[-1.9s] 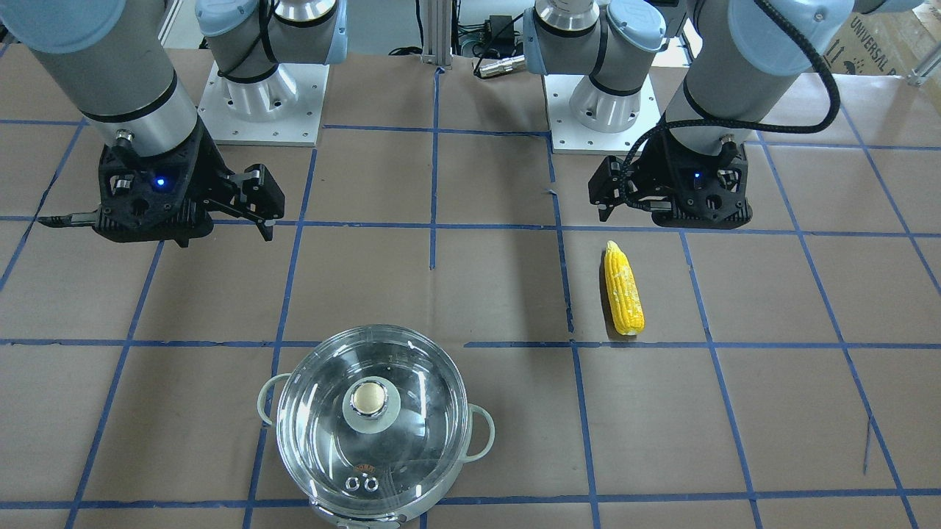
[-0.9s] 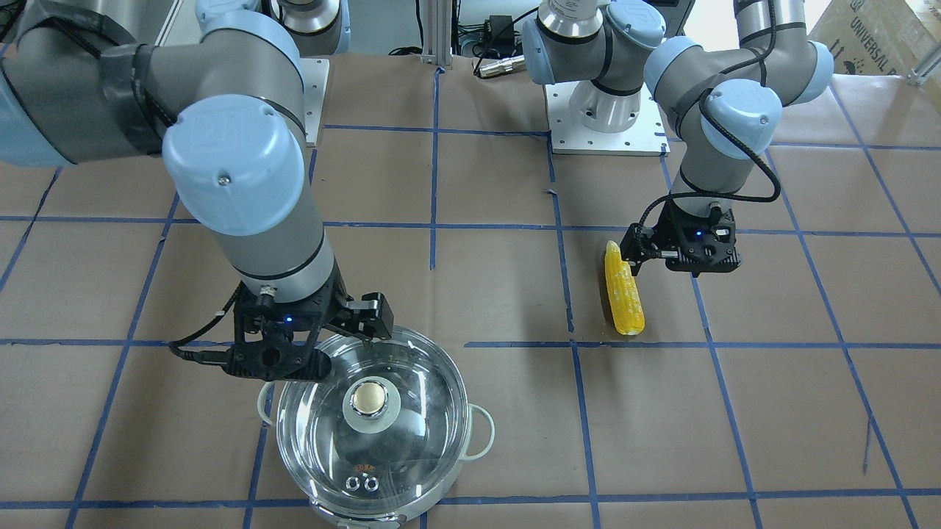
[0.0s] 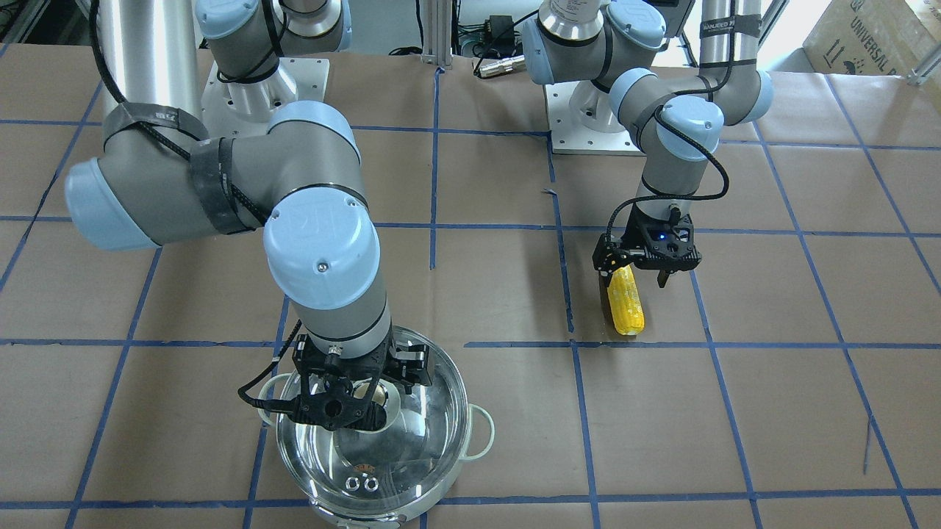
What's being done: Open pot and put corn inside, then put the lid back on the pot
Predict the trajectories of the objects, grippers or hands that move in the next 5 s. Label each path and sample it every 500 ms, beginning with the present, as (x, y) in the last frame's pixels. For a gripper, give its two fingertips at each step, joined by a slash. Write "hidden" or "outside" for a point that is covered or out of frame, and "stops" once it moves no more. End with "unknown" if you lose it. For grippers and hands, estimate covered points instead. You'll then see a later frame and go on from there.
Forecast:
glass pot lid: (372, 417) (369, 420) (363, 420) (341, 419) (227, 419) (149, 413) (127, 403) (125, 403) (125, 403) (125, 403) (151, 404)
yellow corn cob: (623, 289) (623, 289) (632, 292) (640, 293) (633, 288) (582, 302) (479, 338) (398, 370) (357, 400) (362, 434) (364, 438)
robot's left gripper: (657, 285)/(607, 284) (652, 290)/(603, 290) (639, 297)/(609, 298) (650, 298)/(634, 298) (673, 293)/(655, 294) (591, 302)/(573, 305) (476, 344)/(456, 348) (387, 375)/(368, 377) (368, 402)/(348, 402) (390, 409)/(335, 405) (405, 409)/(336, 395)
robot's right gripper: (407, 387)/(338, 381) (392, 399)/(343, 394) (387, 403)/(349, 399) (367, 391)/(326, 388) (242, 394)/(197, 396) (151, 391)/(106, 394) (139, 383)/(96, 385) stops

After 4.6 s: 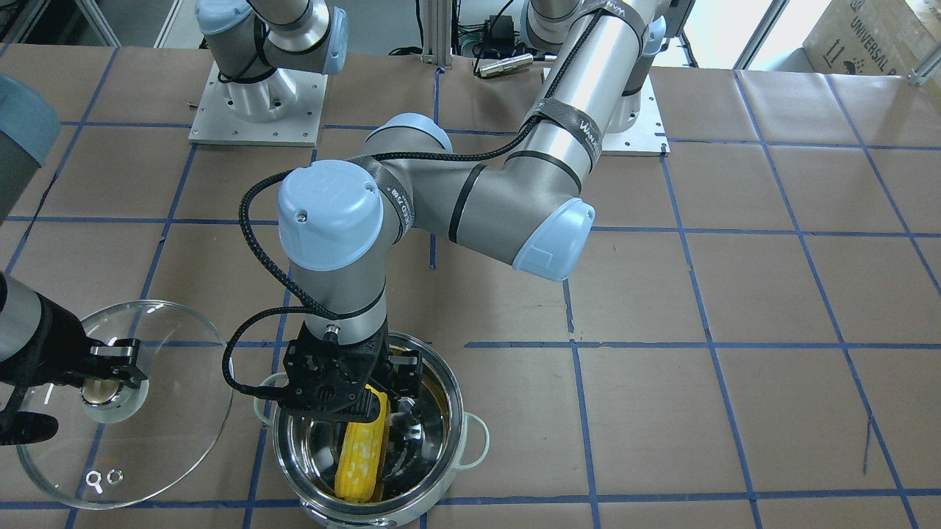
glass pot lid: (125, 403) (155, 404) (186, 405) (221, 407) (283, 416) (346, 425) (365, 425) stops
robot's left gripper: (394, 408)/(332, 403) (408, 409)/(339, 394) (484, 374)/(416, 355) (616, 296)/(552, 290) (651, 271)/(589, 270) (655, 235)/(593, 234) (664, 221)/(598, 219) stops
robot's right gripper: (138, 383)/(95, 386) (139, 384)/(95, 386) (172, 384)/(129, 385) (243, 384)/(200, 383) (327, 398)/(286, 395) (369, 403)/(331, 399) (387, 402)/(348, 398) (391, 406)/(354, 402) (387, 406)/(350, 403) (385, 408)/(347, 404) (392, 406)/(353, 402)

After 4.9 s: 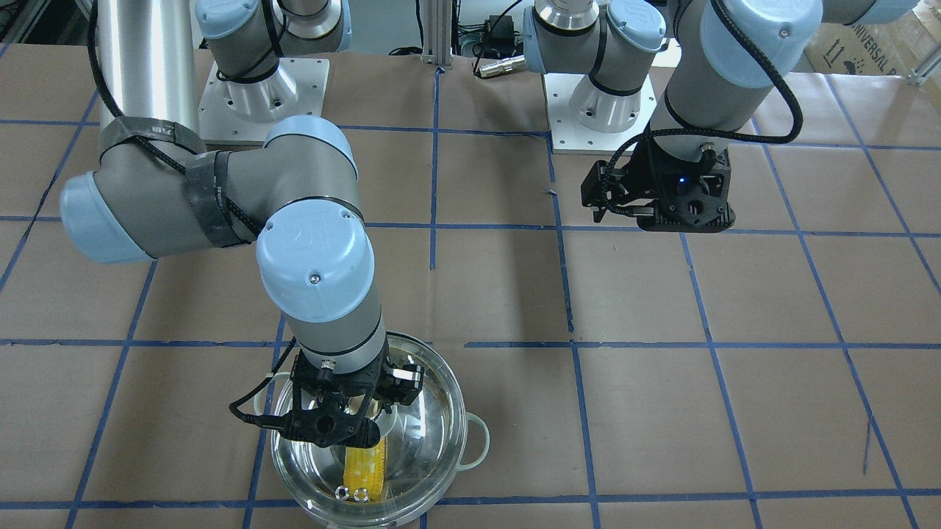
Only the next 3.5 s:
robot's right gripper: (390, 406)/(350, 403) (393, 407)/(350, 403) (387, 412)/(338, 408) (371, 401)/(308, 400) (286, 332)/(199, 337) (245, 278)/(161, 286) (254, 260)/(175, 264) (260, 259)/(183, 260)

